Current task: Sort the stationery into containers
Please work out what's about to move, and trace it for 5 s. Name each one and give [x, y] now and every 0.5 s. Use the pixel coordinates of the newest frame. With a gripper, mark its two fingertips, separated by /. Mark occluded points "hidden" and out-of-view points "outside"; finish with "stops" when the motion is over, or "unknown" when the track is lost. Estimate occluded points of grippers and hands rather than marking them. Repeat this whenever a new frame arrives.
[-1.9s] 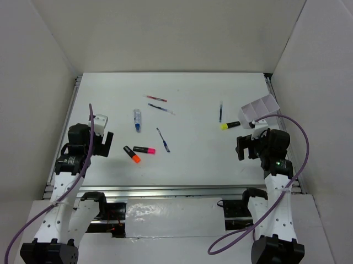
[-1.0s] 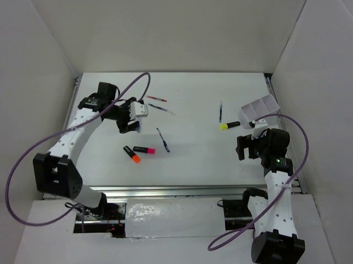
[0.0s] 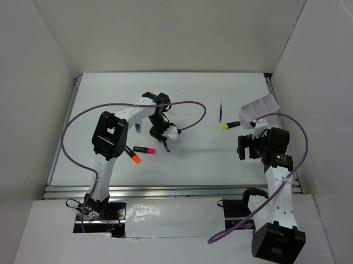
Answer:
blue capped pen: [163, 140] [164, 141] [171, 134] [177, 122] [181, 121] [185, 124] [187, 123] [188, 123] [199, 118] [261, 91] [278, 92]
robot's left gripper: [165, 137]/[160, 142] [162, 139]/[160, 140] [168, 132]/[167, 133] [177, 119]/[177, 120] [179, 123]/[180, 124] [183, 124]/[184, 125] [186, 125]/[186, 125] [186, 124]/[187, 125] [183, 117]/[188, 129] [163, 102]/[175, 113] [160, 106]/[173, 117]
robot's right gripper: [238, 150]/[255, 146] [238, 150]/[255, 146] [235, 135]/[252, 129] [219, 122]/[230, 118] [202, 117]/[210, 114] [195, 111]/[203, 113] [194, 111]/[199, 112] [195, 113]/[196, 113] [202, 112]/[202, 112] [278, 76]/[279, 76] [282, 85]/[283, 85]

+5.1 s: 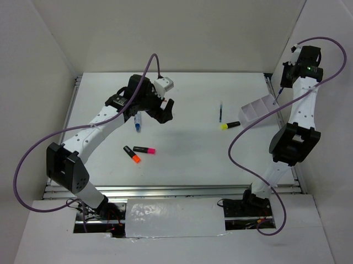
dark teal pen: [221, 112] [221, 112] [221, 112] [221, 112] [221, 112] [221, 112] [221, 112] [222, 110] [218, 97] [256, 100] [276, 98]
robot's left gripper: [160, 106]/[172, 117] [150, 98]/[162, 109] [149, 100]/[160, 109] [148, 103]/[160, 112] [148, 107]/[159, 115] [148, 107]/[159, 116] [148, 109]/[160, 118] [147, 112]/[159, 120] [144, 111]/[157, 119] [140, 109]/[152, 118] [143, 108]/[155, 116]
robot's right gripper: [282, 85]/[283, 86] [279, 86]/[285, 87] [257, 89]/[263, 89] [219, 96]/[222, 96] [216, 101]/[222, 101] [217, 106]/[222, 105] [220, 106]/[224, 106] [220, 105]/[220, 105] [215, 83]/[215, 83] [268, 84]/[268, 84] [290, 85]/[290, 85]

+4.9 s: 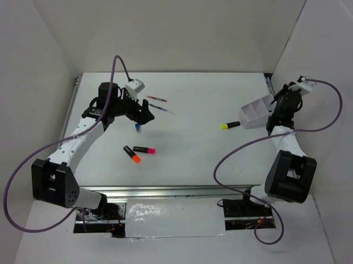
blue pen with clear cap: [161, 109] [161, 109] [161, 109] [161, 109] [161, 109] [161, 109] [161, 109] [161, 109] [164, 119] [170, 125] [183, 112]
robot's left gripper: [142, 108]/[154, 116] [144, 110]/[156, 118] [144, 109]/[156, 116] [144, 106]/[156, 113] [149, 92]/[163, 97] [151, 91]/[157, 100] [152, 100]/[155, 109] [155, 102]/[157, 112] [160, 118]/[160, 120] [166, 130]/[166, 130] [179, 112]/[179, 113]
robot's right gripper: [288, 87]/[288, 87] [290, 83]/[290, 83] [283, 82]/[283, 82] [276, 88]/[281, 90] [269, 81]/[276, 84] [253, 88]/[261, 89] [248, 93]/[256, 93] [246, 95]/[254, 95] [244, 96]/[251, 96] [231, 98]/[238, 97] [201, 108]/[209, 107]

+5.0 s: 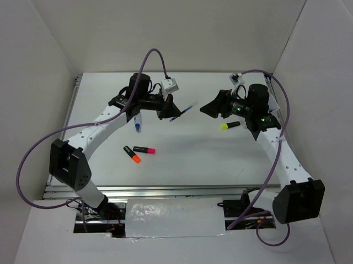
blue pen with clear cap: [183, 112] [185, 114] [186, 116] [228, 95] [263, 92] [274, 96] [270, 105] [269, 108] stops
robot's left gripper: [180, 113]/[180, 114] [182, 117]/[182, 117] [184, 118]/[184, 118] [174, 107]/[182, 119] [163, 97]/[176, 105] [159, 96]/[174, 105] [152, 90]/[166, 97] [145, 87]/[156, 90] [147, 89]/[158, 90] [148, 94]/[157, 95] [153, 99]/[162, 102]
robot's right gripper: [200, 109]/[208, 107] [192, 112]/[197, 112] [192, 109]/[194, 109] [221, 95]/[222, 95] [274, 83]/[276, 83] [276, 88]/[280, 89] [268, 88]/[276, 89] [254, 89]/[262, 89] [250, 97]/[258, 97] [246, 98]/[254, 98] [245, 98]/[253, 98]

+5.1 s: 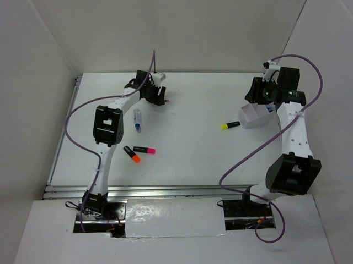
red pen: [157, 100] [162, 107] [165, 112] [166, 121] [166, 128] [166, 131] [169, 133] [171, 134] [173, 133] [224, 106] [265, 86]
robot's left gripper: [156, 100]/[165, 104] [162, 107]/[165, 109] [165, 111]/[166, 111] [167, 118]/[168, 118] [166, 126]/[166, 126] [166, 130]/[167, 130] [169, 133]/[170, 132] [172, 134]/[172, 133] [166, 138]/[178, 128] [143, 96]/[154, 88] [141, 92]/[152, 90]
robot's right gripper: [245, 98]/[253, 98] [246, 97]/[253, 97] [233, 108]/[241, 105] [205, 142]/[210, 126] [177, 159]/[176, 149] [171, 152]/[170, 143] [165, 149]/[164, 141] [164, 149]/[163, 146] [165, 145]/[164, 144] [212, 95]/[214, 94] [274, 75]/[276, 75]

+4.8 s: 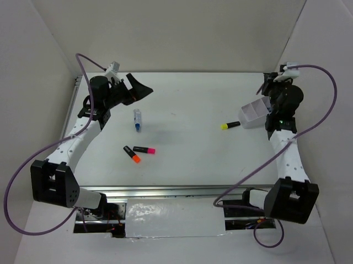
red pen: [262, 87] [269, 87] [271, 92] [270, 102] [269, 107] hidden hidden [269, 107] stops
clear glue bottle with blue cap: [137, 120] [137, 120] [137, 120] [137, 120] [137, 120] [137, 120] [140, 120] [159, 131] [166, 141] [168, 145] [168, 145]
robot's left gripper: [141, 94]/[152, 89] [134, 92]/[146, 89] [130, 95]/[144, 94] [127, 104]/[141, 103] [128, 111]/[142, 110] [133, 117]/[146, 115] [137, 118]/[143, 118] [160, 131]/[164, 128] [168, 144]/[172, 141] [169, 144]/[173, 141] [166, 147]/[176, 139]
robot's right gripper: [266, 75]/[268, 75] [278, 72]/[280, 72] [279, 80]/[281, 80] [277, 83]/[282, 84] [271, 80]/[281, 82] [252, 84]/[263, 82] [221, 108]/[229, 97] [186, 144]/[185, 130] [171, 158]/[165, 149] [166, 155]/[162, 151] [164, 154]/[162, 151]

